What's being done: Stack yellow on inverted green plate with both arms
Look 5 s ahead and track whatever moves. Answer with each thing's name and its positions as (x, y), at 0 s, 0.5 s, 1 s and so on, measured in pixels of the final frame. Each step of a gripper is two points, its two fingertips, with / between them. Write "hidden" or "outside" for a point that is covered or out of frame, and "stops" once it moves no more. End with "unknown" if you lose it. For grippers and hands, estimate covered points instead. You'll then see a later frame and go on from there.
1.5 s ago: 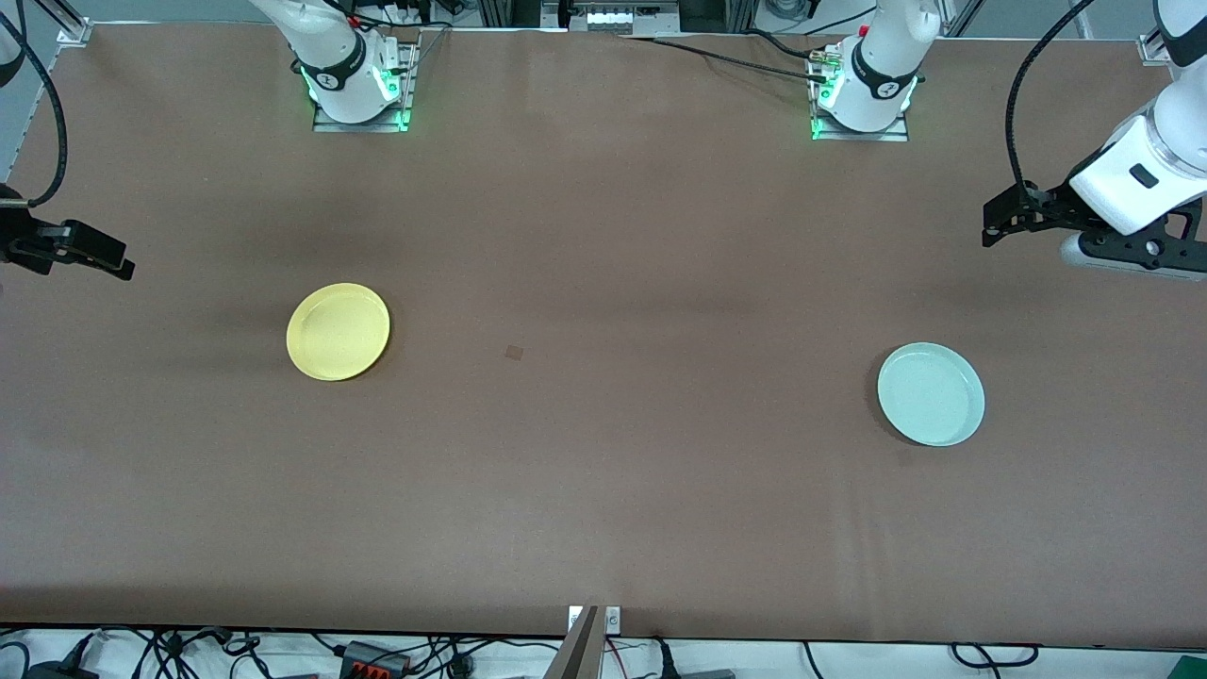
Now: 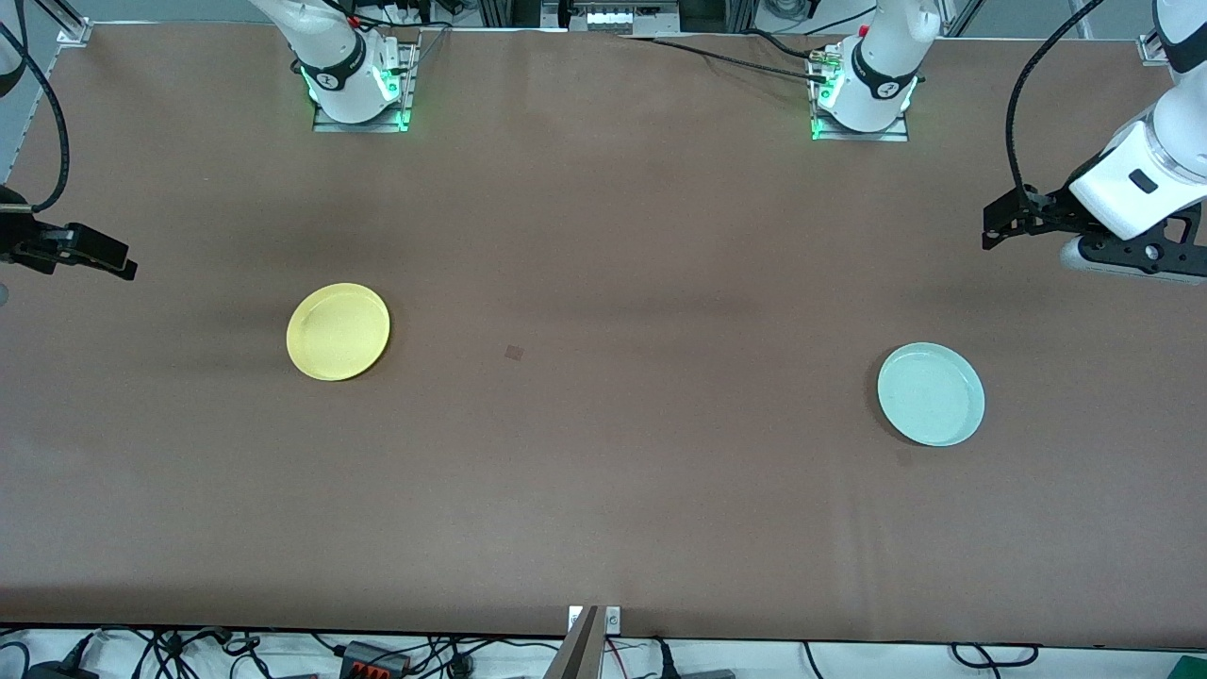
pale green plate: (930, 394) (930, 394) (930, 394) (930, 394) (930, 394) (930, 394) (930, 394) (930, 396) (935, 406) (913, 409) (850, 388)
robot's left gripper: (986, 243)/(1061, 253) (984, 253)/(1058, 263) (993, 292)/(1063, 298) (1000, 374)/(1062, 375) (982, 394)/(1036, 397) (967, 395)/(1012, 398) (959, 394)/(979, 396) (973, 397)/(974, 397) (988, 409)/(989, 409) (970, 419)/(971, 419) (928, 396)/(930, 396)
robot's right gripper: (56, 267)/(129, 273) (56, 266)/(129, 271) (57, 264)/(130, 269) (61, 265)/(134, 270) (67, 257)/(140, 262) (63, 264)/(137, 269) (100, 271)/(169, 274) (184, 326)/(241, 328) (242, 345)/(292, 347) (266, 343)/(310, 349) (281, 332)/(308, 336)

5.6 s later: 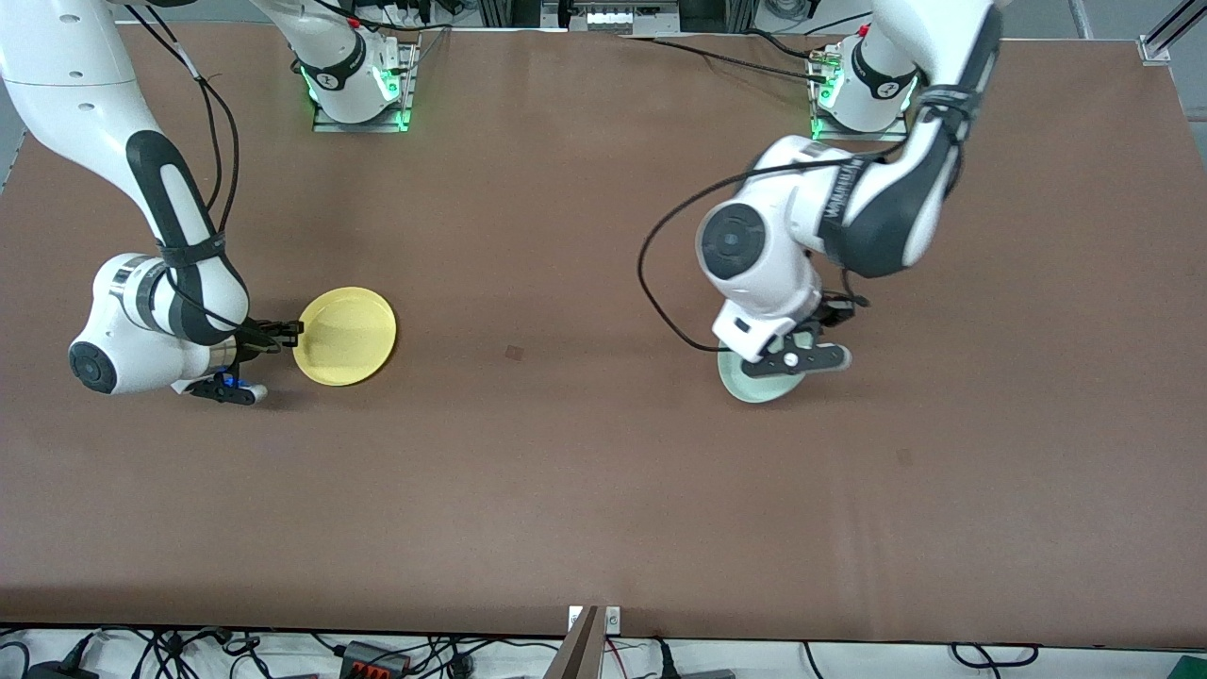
yellow plate: (345, 336) (333, 343) (321, 353) stops
pale green plate: (764, 355) (740, 344) (722, 348) (720, 345) (719, 344) (715, 343) (706, 343) (695, 342) (702, 338) (715, 333) (689, 329)
robot's left gripper: (814, 327)/(816, 327) (770, 307)/(772, 306) (756, 310)/(757, 309) (750, 307)/(751, 306) (749, 304)/(750, 304) (739, 304)/(742, 302) (730, 306)/(731, 305) (719, 307)/(720, 306) (742, 292)/(743, 292) (744, 294)/(745, 293) (686, 306)/(708, 293)
robot's right gripper: (297, 326)/(298, 326) (274, 332)/(274, 332) stops

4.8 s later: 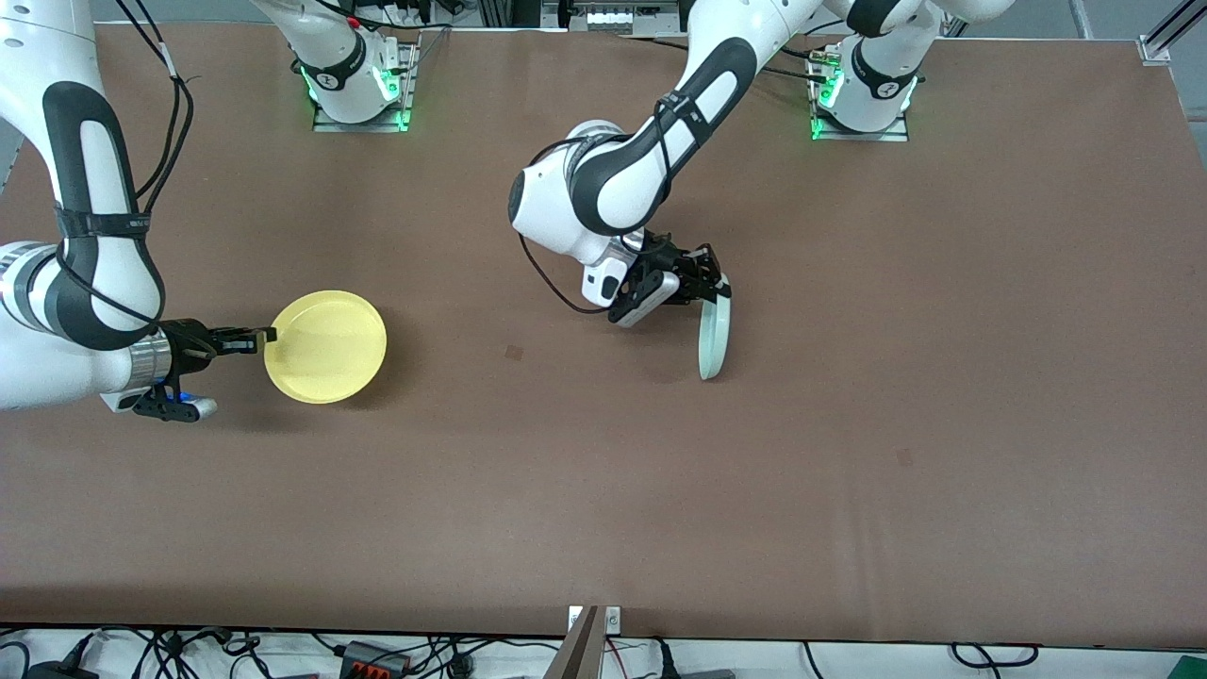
yellow plate: (324, 347) (324, 347) (326, 345) (350, 344) (433, 342) (534, 344) (607, 337) (649, 334) stops
pale green plate: (715, 328) (662, 330) (651, 335) (649, 336) (649, 336) (649, 336) hidden hidden hidden hidden hidden
robot's left gripper: (720, 299)/(728, 293) (638, 311)/(677, 296) (579, 301)/(628, 290) (629, 325)/(691, 321) (802, 361)/(874, 366) (872, 311)/(946, 317) (929, 256)/(1003, 264) (973, 282)/(1048, 286) (975, 255)/(1051, 260) (968, 254)/(1043, 259) (970, 246)/(1044, 250)
robot's right gripper: (271, 333)/(272, 333) (271, 333)/(272, 333) (270, 333)/(271, 333) (292, 333)/(293, 333) (374, 327)/(375, 327) (479, 329)/(480, 329) (566, 320)/(567, 320) (598, 316)/(599, 316) (599, 314)/(600, 314) (587, 321)/(612, 325) (485, 341)/(539, 343)

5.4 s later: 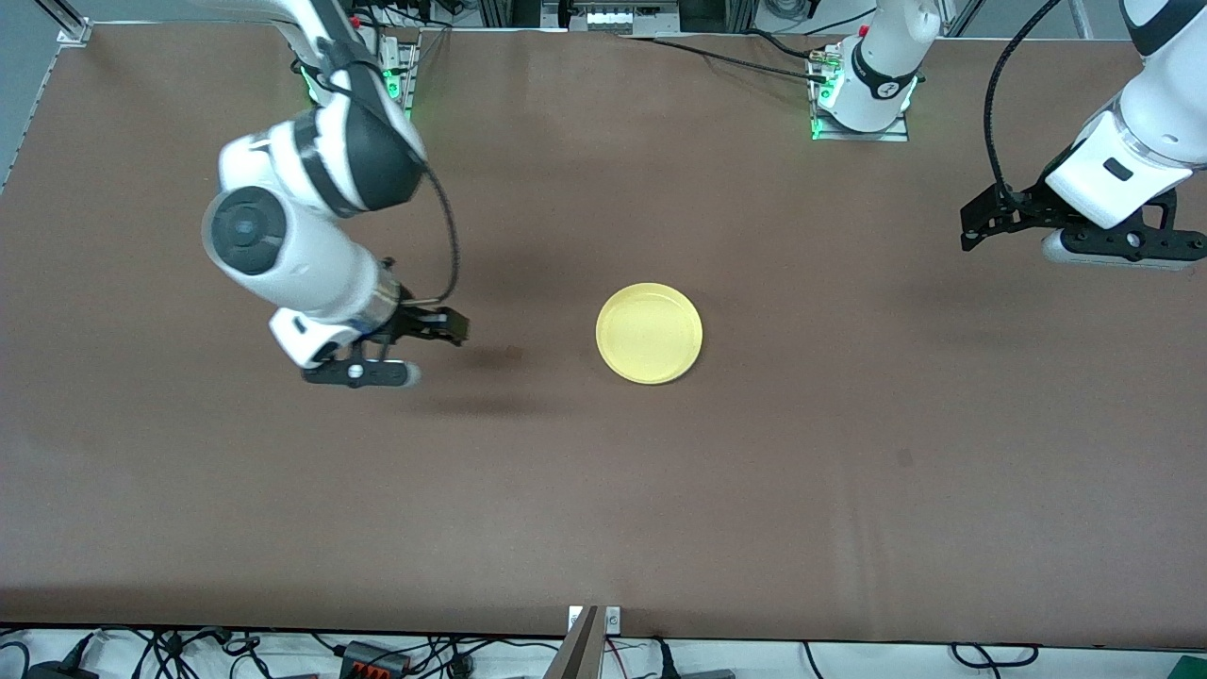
robot's right gripper: (394, 338)/(454, 339) (238, 352)/(300, 359) (77, 333)/(148, 343) (6, 296)/(82, 304) (34, 279)/(111, 284) (59, 254)/(133, 258) (57, 246)/(132, 250) (57, 242)/(132, 246) (57, 242)/(131, 246) (46, 240)/(121, 245) (46, 241)/(121, 245)

